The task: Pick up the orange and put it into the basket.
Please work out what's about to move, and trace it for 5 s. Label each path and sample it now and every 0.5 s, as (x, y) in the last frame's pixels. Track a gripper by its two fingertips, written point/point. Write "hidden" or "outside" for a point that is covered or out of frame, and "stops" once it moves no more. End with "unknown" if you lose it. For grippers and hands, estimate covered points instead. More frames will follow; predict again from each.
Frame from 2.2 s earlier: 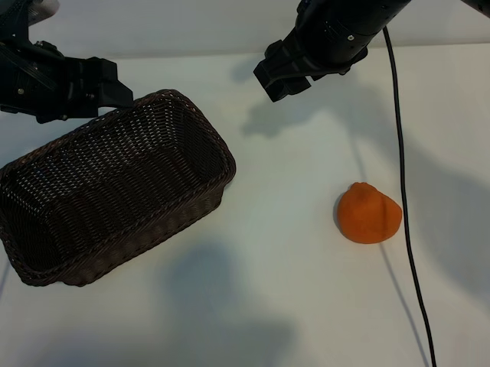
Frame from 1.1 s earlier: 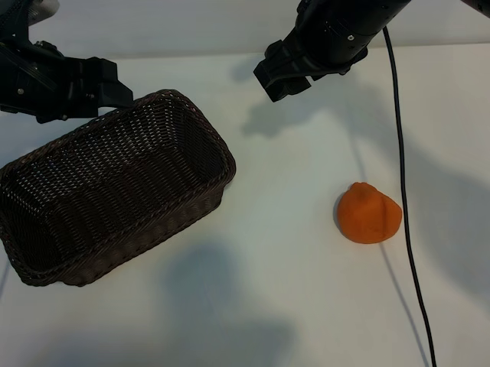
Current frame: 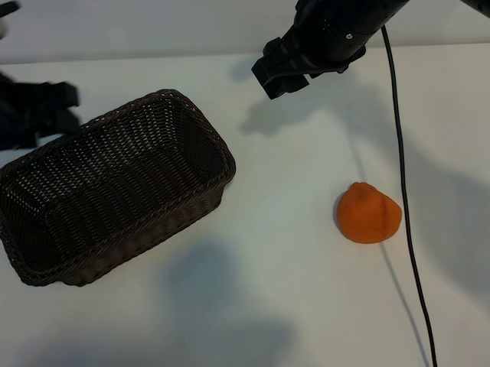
dark brown wicker basket: (115, 187) (115, 187) (115, 187) (115, 187) (115, 187) (117, 186) (122, 181) (142, 181) (159, 174) (167, 156) (176, 136)
robot's left gripper: (34, 139)/(74, 128) outside/(26, 186) outside/(33, 227) outside/(22, 237) outside/(9, 230) (1, 256)/(38, 237) (35, 235)/(46, 230) (47, 226)/(56, 221) (55, 218)/(64, 214) (71, 187)/(79, 184) (84, 159)/(91, 156)
robot's right gripper: (271, 89)/(306, 73) (270, 87)/(304, 70) (271, 104)/(304, 87) stops

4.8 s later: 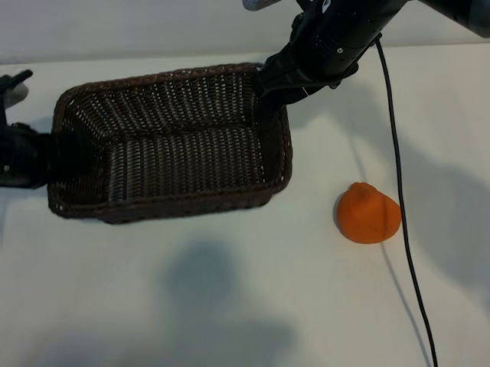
dark brown wicker basket: (171, 144) (189, 127) (209, 136) (203, 141) stops
robot's left gripper: (80, 170)/(87, 167) (109, 150)/(116, 147) (125, 153)/(132, 150) (118, 159)/(126, 156) (110, 153)/(141, 141) (91, 125)/(122, 115) (82, 109)/(114, 100) (55, 77)/(90, 68) (50, 79)/(86, 70) stops
robot's right gripper: (273, 104)/(303, 90) (273, 103)/(303, 89) (272, 102)/(302, 88) (272, 102)/(302, 88) (272, 101)/(302, 88) (272, 101)/(302, 88) (269, 89)/(300, 75) (309, 85)/(344, 64) (352, 82)/(389, 62) (370, 158)/(404, 143) (374, 190)/(408, 176)

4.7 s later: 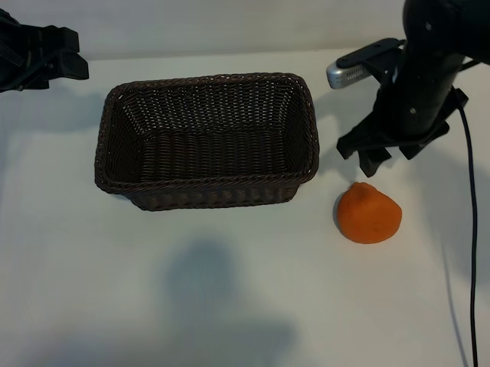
orange: (368, 214) (366, 215) (364, 215) (362, 217) (360, 217) (359, 193) (357, 154) (329, 127) (263, 116) (239, 111) (233, 138)
robot's right gripper: (369, 170)/(403, 156) (371, 206)/(404, 192) (355, 214)/(386, 202) (350, 212)/(375, 203) (358, 212)/(361, 211) (356, 191)/(358, 190) (365, 135)/(368, 134) (341, 112)/(343, 111) (265, 104)/(268, 103) (238, 98)/(241, 96) (233, 135)/(236, 134)

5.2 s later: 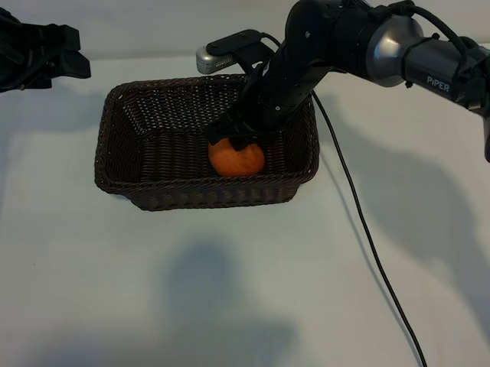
orange: (236, 153) (224, 159) stops
robot's left gripper: (51, 78)/(86, 68) (51, 78)/(86, 68) (51, 78)/(86, 68) (51, 78)/(86, 68) (50, 77)/(86, 69) (53, 76)/(88, 67) (67, 80)/(101, 71) (79, 74)/(111, 64) stops
robot's right gripper: (233, 144)/(236, 143) (216, 145)/(247, 131) (211, 120)/(241, 105) (230, 89)/(261, 68) (260, 48)/(293, 28) (256, 49)/(290, 31) (248, 70)/(279, 54) (248, 77)/(278, 62) stops

